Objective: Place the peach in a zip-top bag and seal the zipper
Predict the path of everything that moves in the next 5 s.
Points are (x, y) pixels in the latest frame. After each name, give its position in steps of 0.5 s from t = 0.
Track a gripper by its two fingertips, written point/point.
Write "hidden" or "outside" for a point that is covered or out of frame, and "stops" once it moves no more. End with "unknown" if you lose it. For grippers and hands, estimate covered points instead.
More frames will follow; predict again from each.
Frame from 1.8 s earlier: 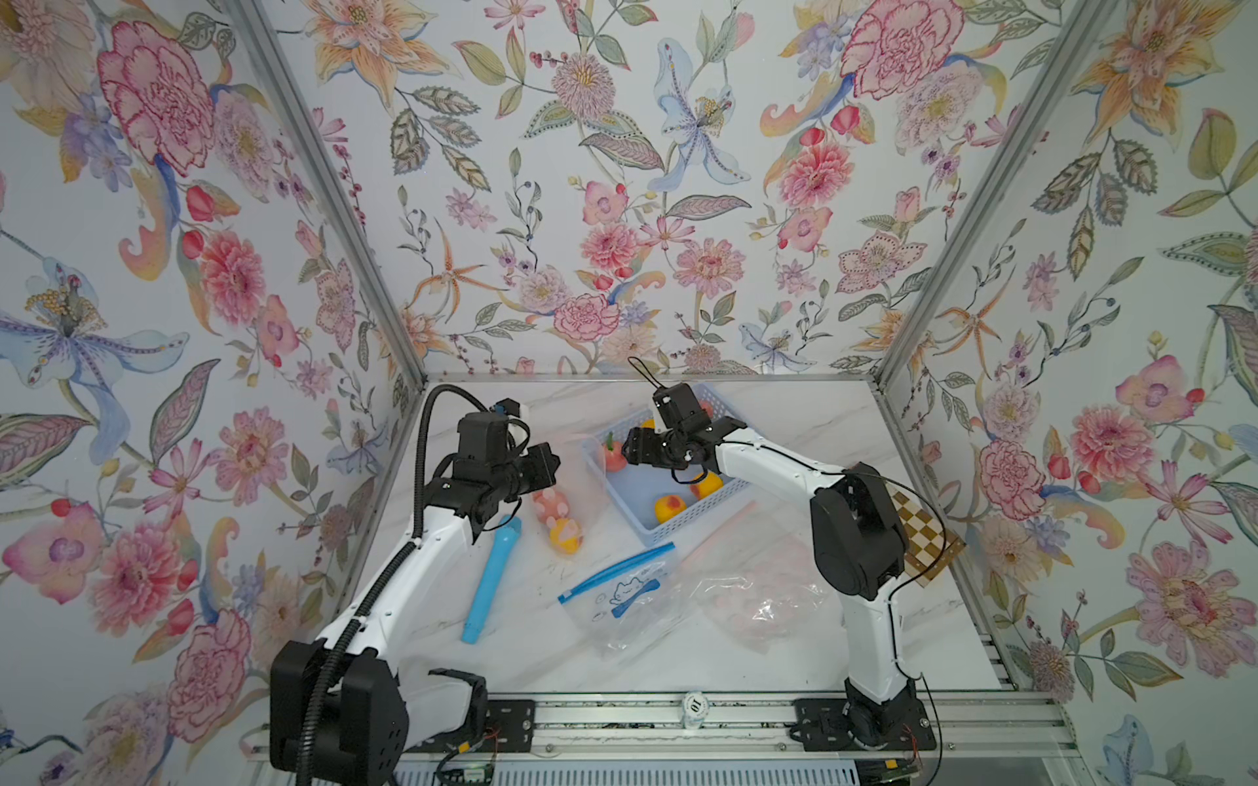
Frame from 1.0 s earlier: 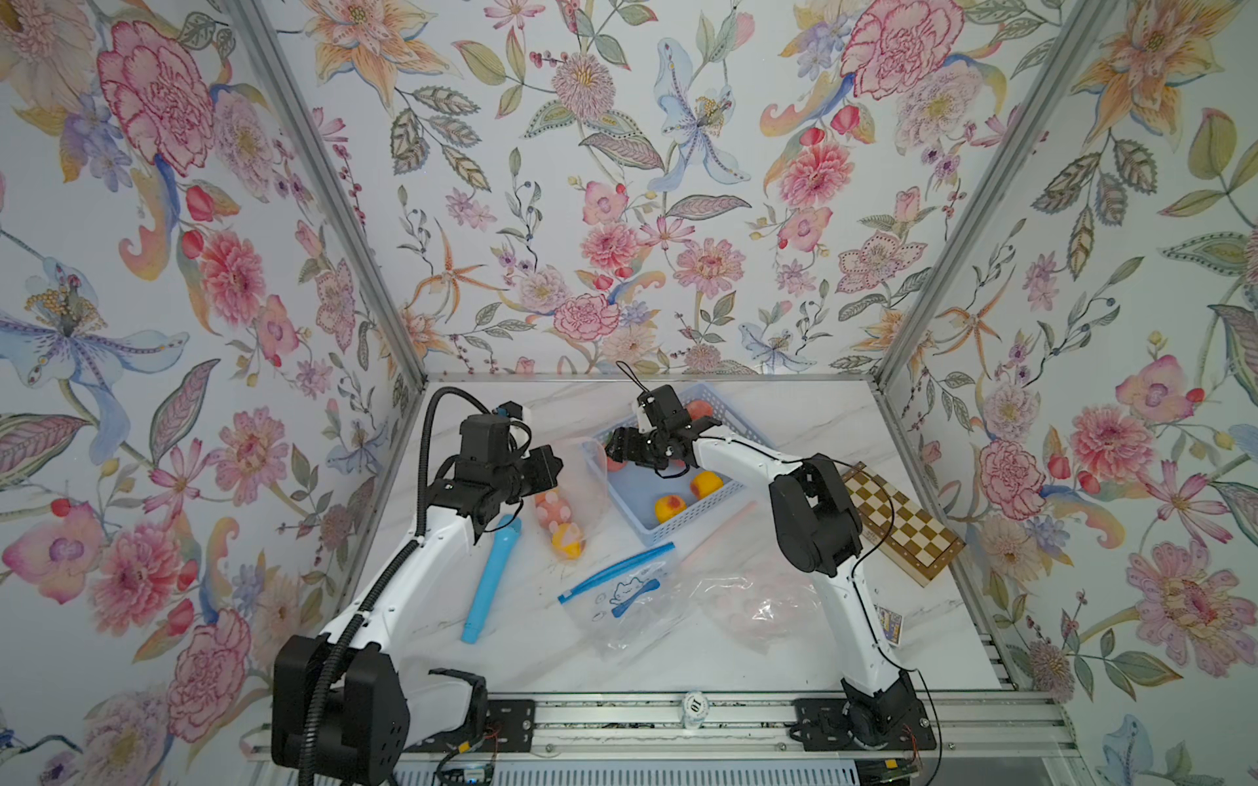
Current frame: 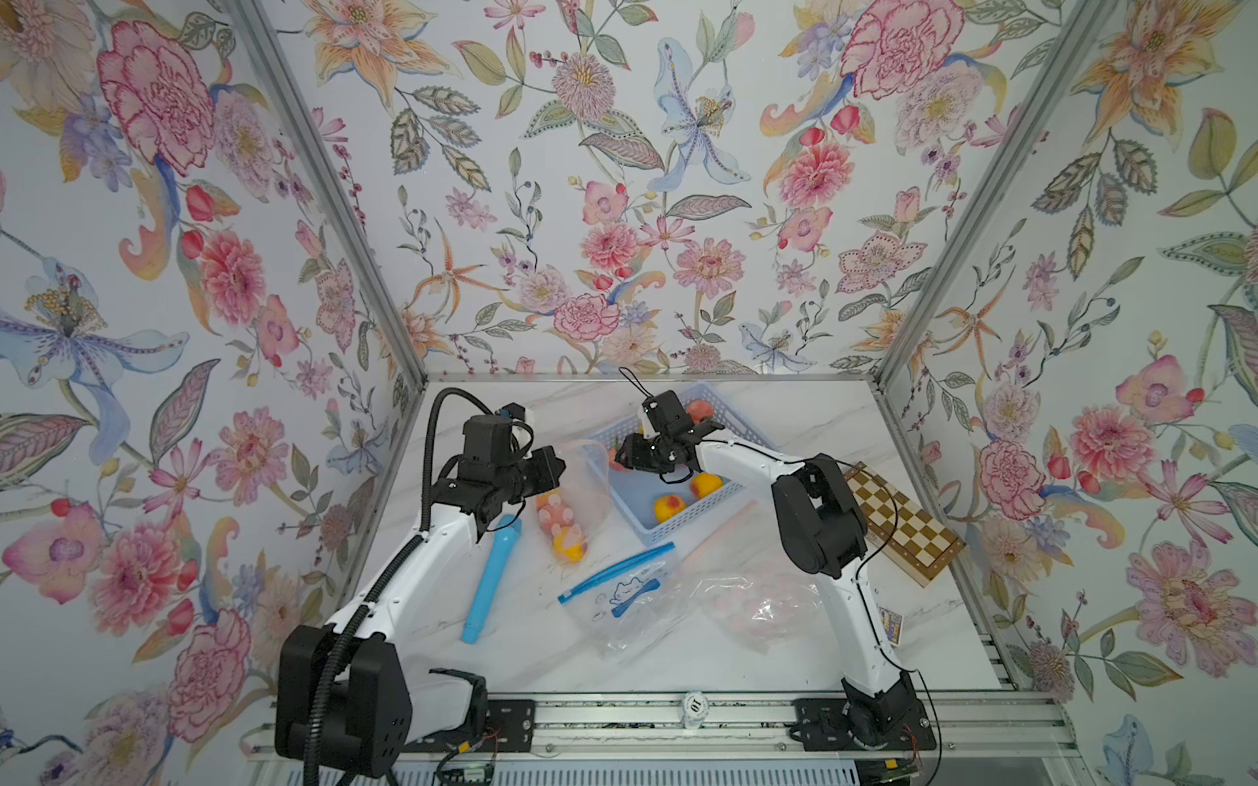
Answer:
peach: (617, 456) (631, 440) (612, 437) (594, 434) (592, 445) (592, 456) (584, 469) (577, 483) stops
robot's right gripper: (617, 458)/(635, 461) (629, 442)/(649, 444) (614, 433)/(635, 431) (594, 441)/(615, 436) (590, 455)/(612, 449) (587, 460)/(618, 450) (587, 461)/(620, 449) (590, 458)/(623, 448) (586, 481)/(625, 470) (580, 490)/(619, 473) (591, 475)/(599, 471)

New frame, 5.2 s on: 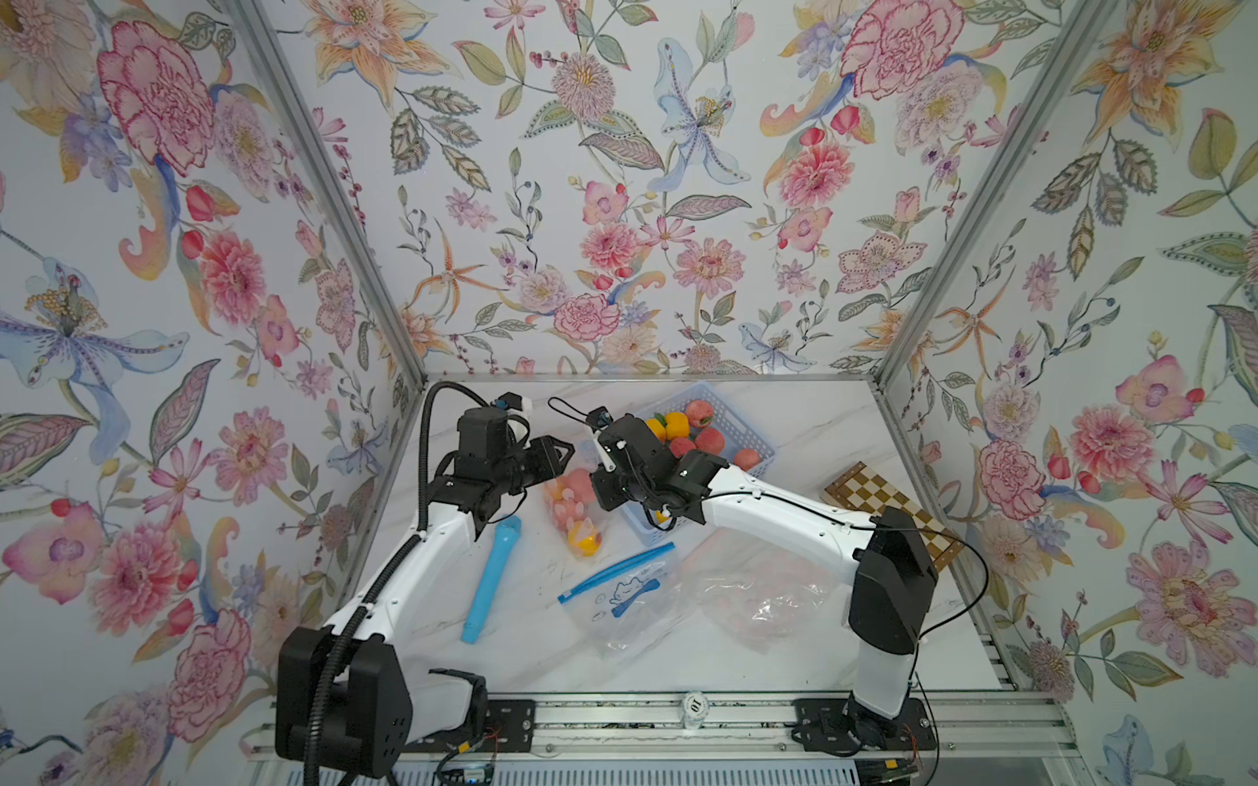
robot's left gripper: (561, 453)/(573, 449) (521, 448)/(537, 443) (533, 453)/(552, 447) (527, 461)/(548, 456) (525, 451)/(556, 443) (525, 455)/(559, 455) (539, 452)/(573, 459) (517, 444)/(554, 449) (509, 427)/(545, 429) (489, 424)/(526, 424) (514, 432)/(545, 446)

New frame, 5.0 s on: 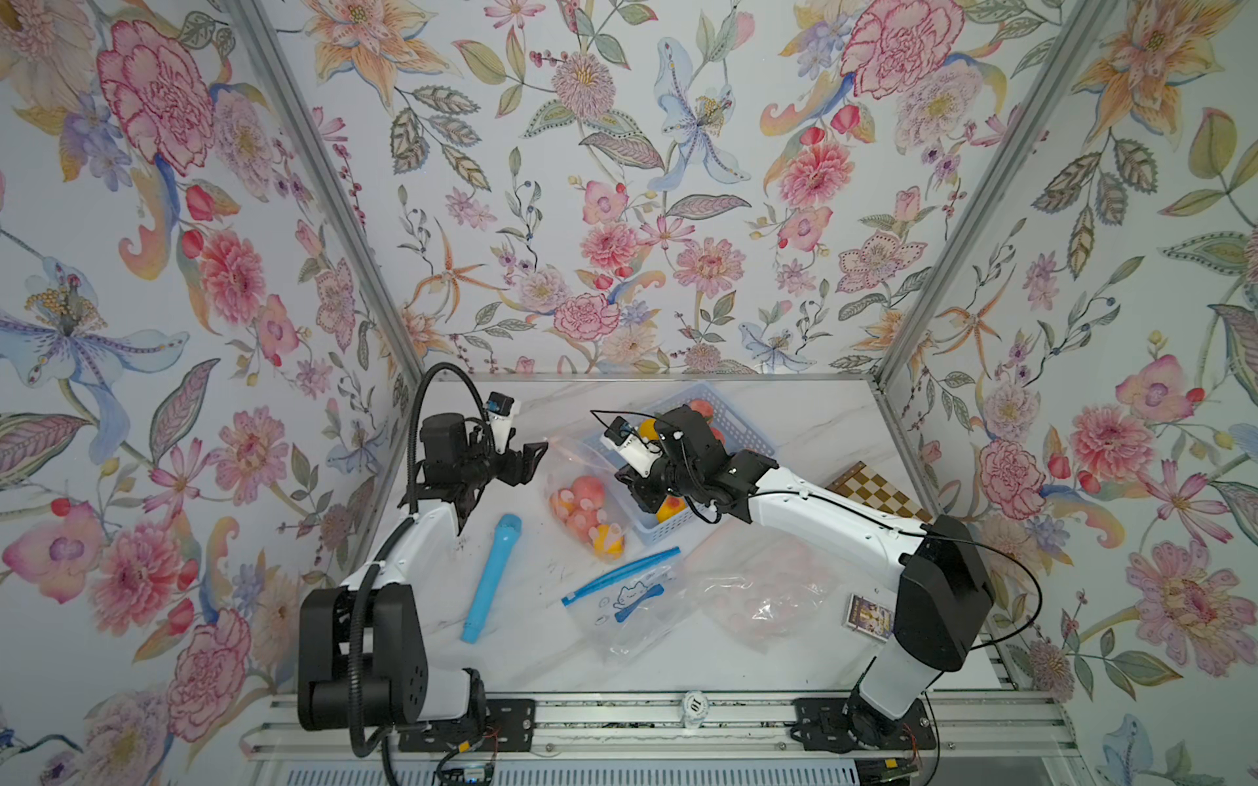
peach: (588, 493) (589, 493) (591, 493) (592, 493) (592, 492) (589, 493) (586, 496) (590, 501) (595, 503) (600, 490) (629, 471)
clear pink-zipper bag with fruit: (586, 499) (587, 499) (589, 499) (590, 499) (590, 498) (591, 498) (592, 500) (593, 505) (597, 506) (607, 493) (636, 477)
robot's left gripper: (514, 432)/(545, 446) (532, 418)/(550, 445) (536, 440)/(549, 466) (529, 434)/(540, 455) (552, 436)/(560, 457) (552, 440)/(553, 443) (540, 448)/(541, 452) (537, 470)/(539, 488) (504, 430)/(529, 461) (522, 442)/(546, 459) (525, 417)/(548, 439)
robot's right gripper: (618, 477)/(618, 476) (618, 475)/(619, 474) (618, 475)/(619, 474) (618, 475)/(619, 474) (617, 475)/(618, 474) (621, 473)/(622, 472) (635, 467)/(635, 467) (629, 469)/(629, 469) (628, 479)/(629, 478) (645, 469)/(645, 468) (669, 439)/(669, 438)

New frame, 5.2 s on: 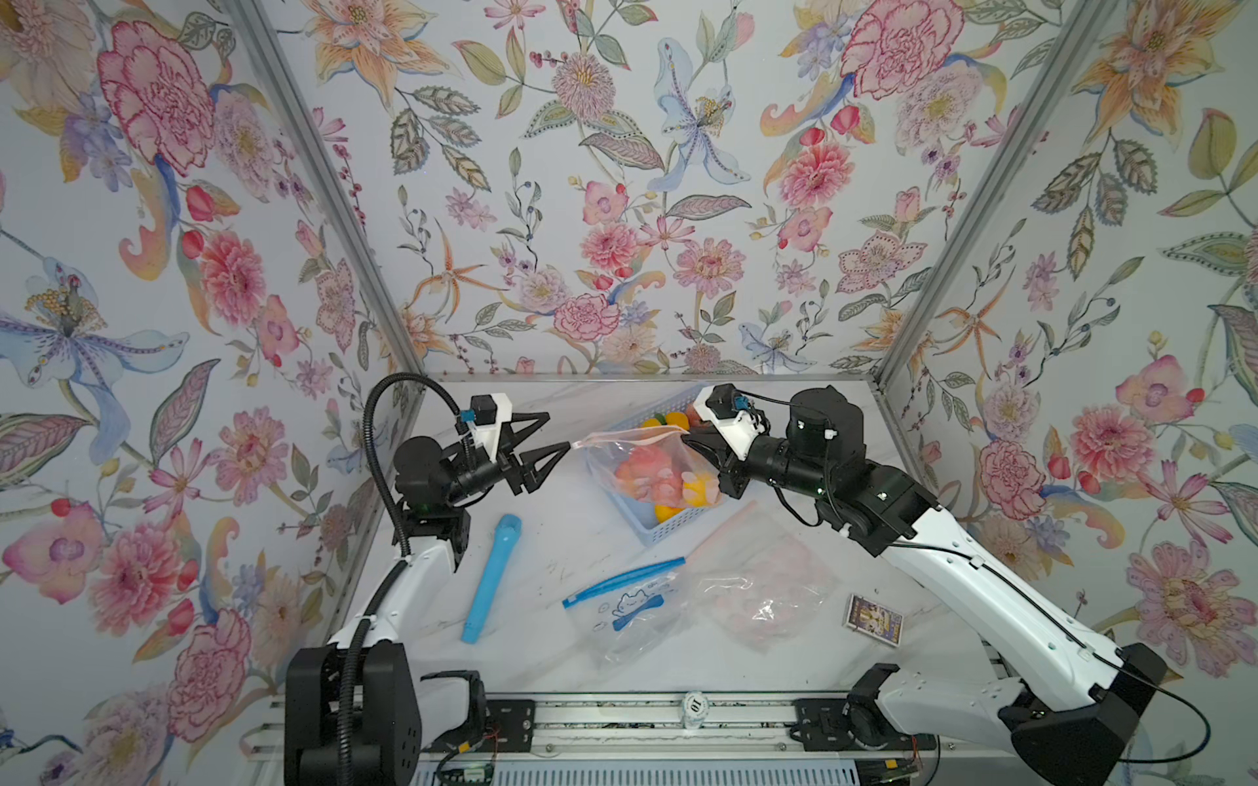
peach: (647, 464) (657, 480) (662, 482) (668, 463) (667, 470) (670, 470) (660, 483) (647, 501) (637, 517) (641, 531) (651, 536)
clear pink-zipper bag with fruit: (653, 472) (662, 480) (667, 481) (668, 463) (668, 466) (668, 467) (656, 480) (640, 496) (630, 508) stops
robot's left gripper: (548, 416)/(567, 444) (575, 439)/(588, 478) (585, 452)/(591, 478) (583, 439)/(596, 469) (596, 436)/(609, 464) (610, 448)/(612, 451) (602, 431)/(602, 432) (597, 458)/(597, 458) stops
robot's right gripper: (682, 437)/(683, 436) (703, 438)/(703, 437) (703, 440)/(704, 439) (711, 423)/(712, 423) (708, 422)/(709, 422) (708, 421)/(709, 420) (719, 435)/(720, 434) (691, 467)/(703, 450) (618, 454)/(630, 430) (598, 461)/(608, 434) (588, 457)/(593, 442)

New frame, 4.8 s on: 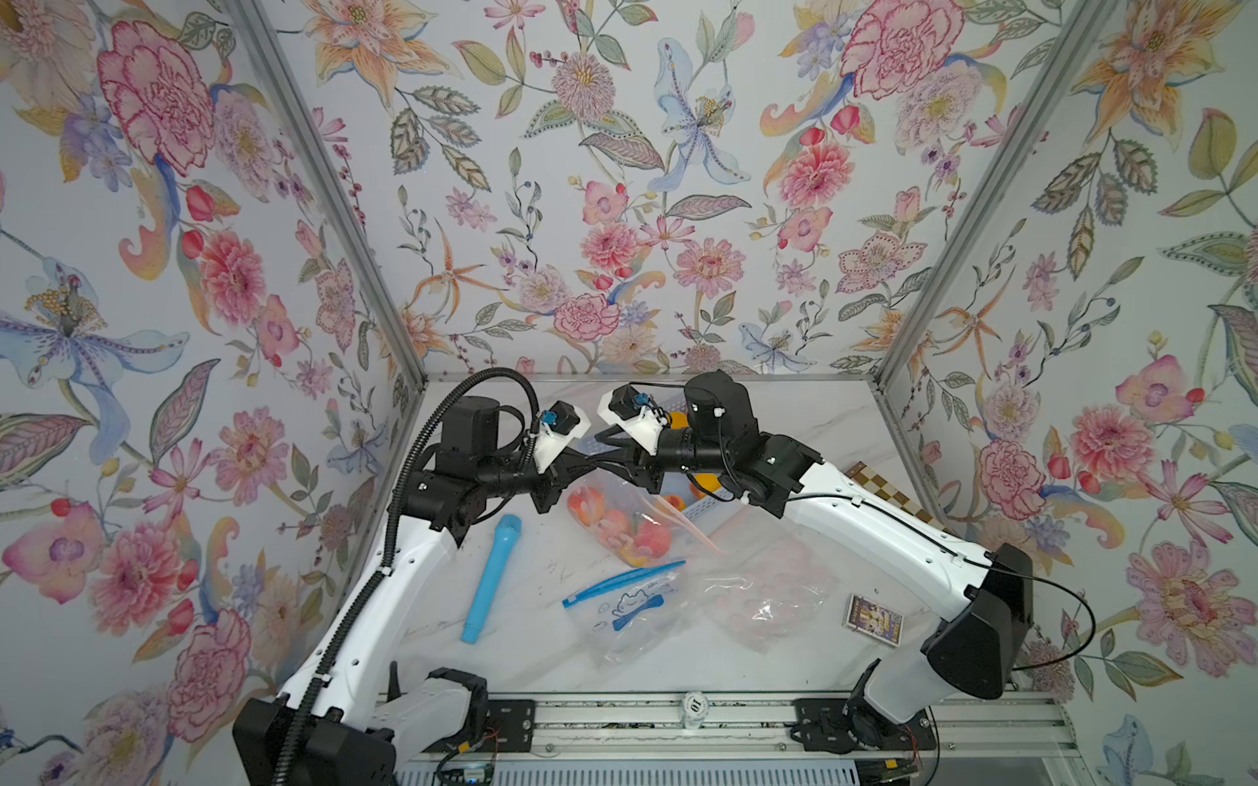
peach: (651, 536) (651, 536) (652, 535) (658, 531) (635, 509) (617, 485) (611, 479) (636, 515) (633, 525) (625, 527) (615, 511)
clear pink-zipper bag with fruit: (635, 515) (635, 514) (635, 513) (633, 509) (607, 487) (588, 472) (582, 466) (627, 503) (625, 503) (620, 504) (611, 488)
robot's left gripper: (596, 463)/(596, 464) (595, 462)/(595, 462) (591, 456)/(591, 457) (584, 451)/(584, 451) (554, 426)/(555, 427) (527, 415)/(527, 415) (514, 412)/(519, 414) (519, 410)/(556, 437) (555, 405)/(576, 444) (595, 432)/(599, 471) (598, 449)/(598, 450)
robot's right gripper: (590, 460)/(596, 441) (588, 457)/(591, 447) (589, 452)/(591, 449) (603, 454)/(605, 450) (620, 454)/(622, 451) (639, 456)/(640, 454) (651, 456)/(652, 454) (647, 454)/(649, 452) stops

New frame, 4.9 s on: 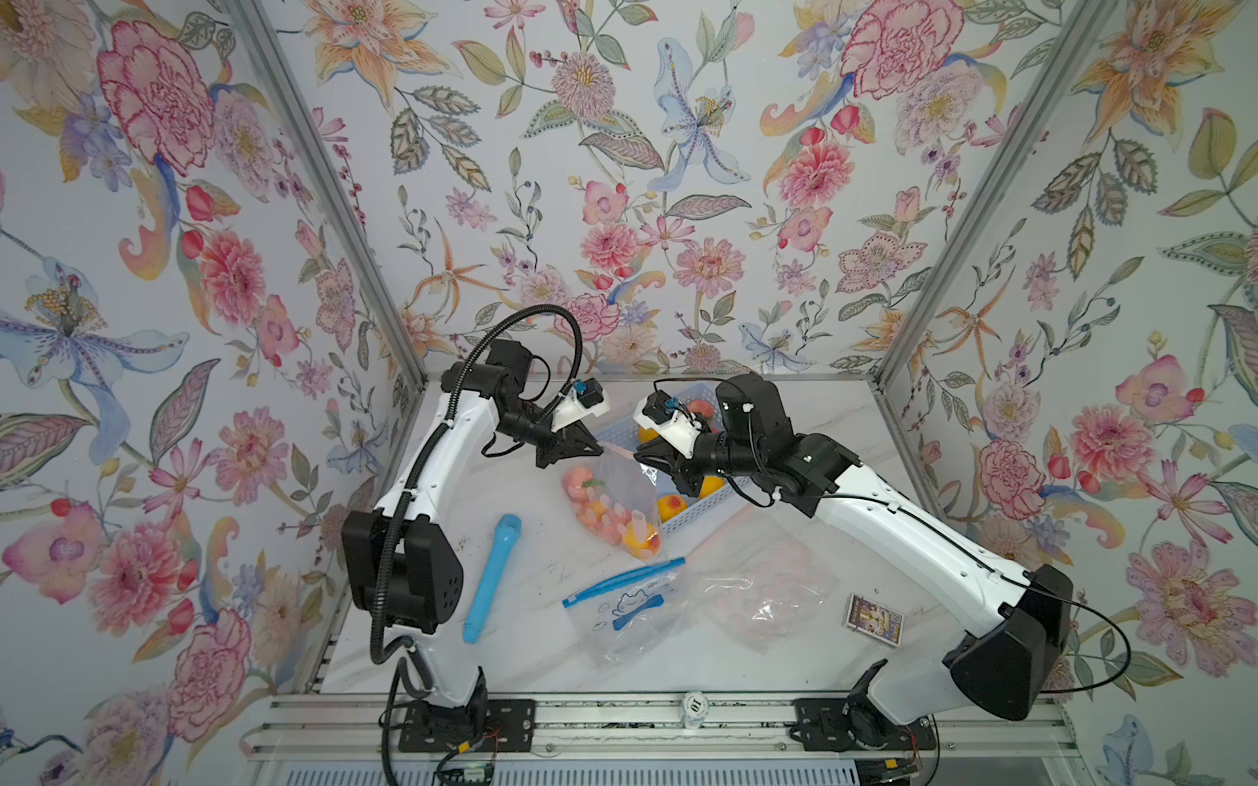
peach: (619, 521) (600, 474) (507, 440) (489, 444) (492, 444) (495, 444) (495, 444) (501, 438) hidden (505, 438) (505, 438)
clear pink-zipper bag with fruit: (617, 499) (588, 446) (513, 403) (489, 426) (494, 427) stops
robot's left gripper: (600, 451)/(600, 451) (564, 422)/(565, 422) (497, 381)/(497, 381) (482, 398)/(482, 398) (500, 404)/(501, 404) (503, 402)/(524, 400) (483, 396)/(529, 396) (464, 378)/(514, 377) (480, 433)/(534, 428) (486, 486)/(538, 476) (489, 477)/(541, 466)
robot's right gripper: (637, 456)/(638, 454) (661, 447)/(690, 414) (687, 427)/(739, 404) (697, 425)/(751, 410) (694, 435)/(746, 424) (683, 444)/(733, 433) (678, 446)/(728, 435) (679, 445)/(729, 435) (686, 455)/(736, 447) (645, 556)/(693, 549) (648, 604)/(697, 603)

